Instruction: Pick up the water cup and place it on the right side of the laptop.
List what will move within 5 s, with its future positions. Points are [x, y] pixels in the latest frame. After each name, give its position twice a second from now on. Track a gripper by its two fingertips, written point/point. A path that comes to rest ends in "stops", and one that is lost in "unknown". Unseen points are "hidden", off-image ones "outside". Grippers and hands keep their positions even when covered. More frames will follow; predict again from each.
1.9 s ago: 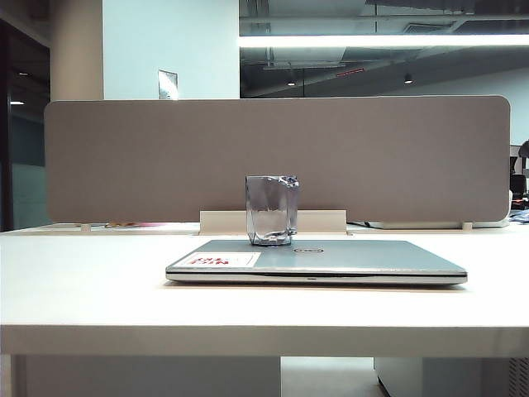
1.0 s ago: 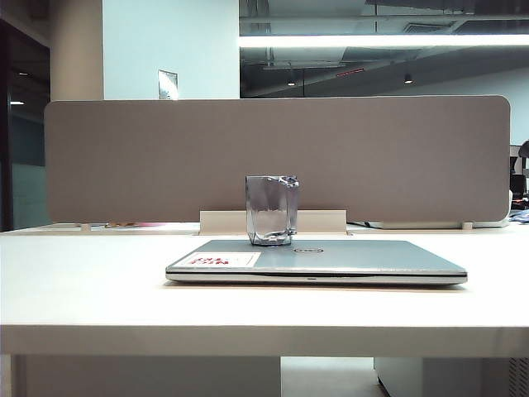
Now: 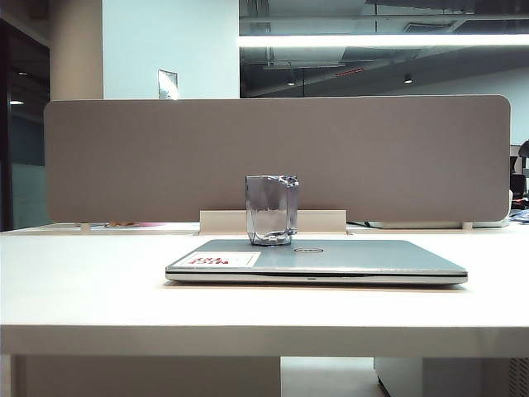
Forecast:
clear glass cup with handle: [272, 210] [272, 210] [272, 210] [272, 210] [272, 210] [272, 210] [272, 210] [273, 210] [279, 210] [283, 210] [284, 210]
robot's right gripper: outside outside [512, 31]/[512, 32] [383, 121]/[384, 122] [313, 166]/[326, 171] [276, 181]/[281, 183] [273, 186]/[274, 186] [279, 194]/[280, 194] [304, 199]/[305, 199] [325, 200]/[326, 200] [317, 209]/[333, 211]

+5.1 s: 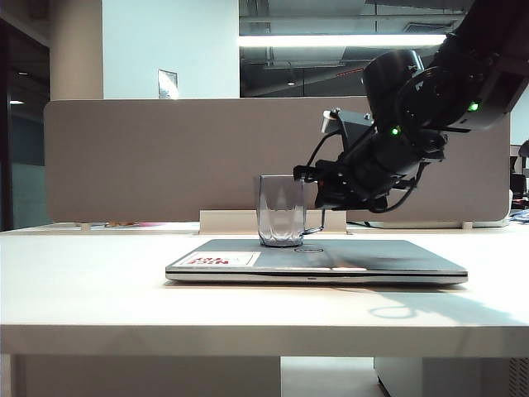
clear glass cup with handle: [284, 210] [284, 210] [283, 210] [287, 211] [290, 205] [318, 169] [405, 165] [463, 182] [482, 205] [477, 225] [480, 228]
robot's right gripper: [318, 207]/[335, 208] [315, 200]/[330, 202] [313, 203]/[324, 204] [320, 209]/[325, 209] [324, 204]/[326, 204] [351, 160]/[354, 160] [441, 156]/[443, 156] [513, 183]/[515, 183] [527, 206]/outside [523, 224]/[526, 225] [524, 228]/[527, 228]

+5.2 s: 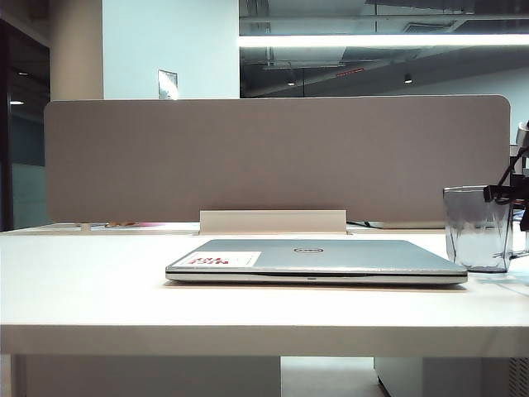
clear glass cup with handle: [482, 228] [493, 231] [495, 232] [494, 232] stops
robot's right gripper: [527, 230]/outside outside outside outside outside outside outside outside outside outside outside

